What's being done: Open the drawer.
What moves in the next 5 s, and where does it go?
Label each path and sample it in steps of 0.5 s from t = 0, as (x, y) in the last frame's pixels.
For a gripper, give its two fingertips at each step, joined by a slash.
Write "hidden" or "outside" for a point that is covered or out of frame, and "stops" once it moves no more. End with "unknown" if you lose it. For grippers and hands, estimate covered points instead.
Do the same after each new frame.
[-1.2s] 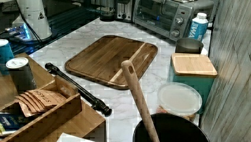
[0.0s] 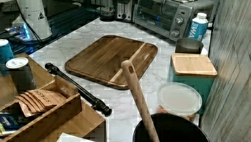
black robot gripper: outside outside outside (69, 54)/(98, 52) (73, 59)/(101, 56) (76, 66)/(103, 62) (71, 72)/(98, 70) (65, 79)/(93, 77) (63, 85)/(91, 83) (65, 88)/(93, 86) (68, 92)/(95, 89)

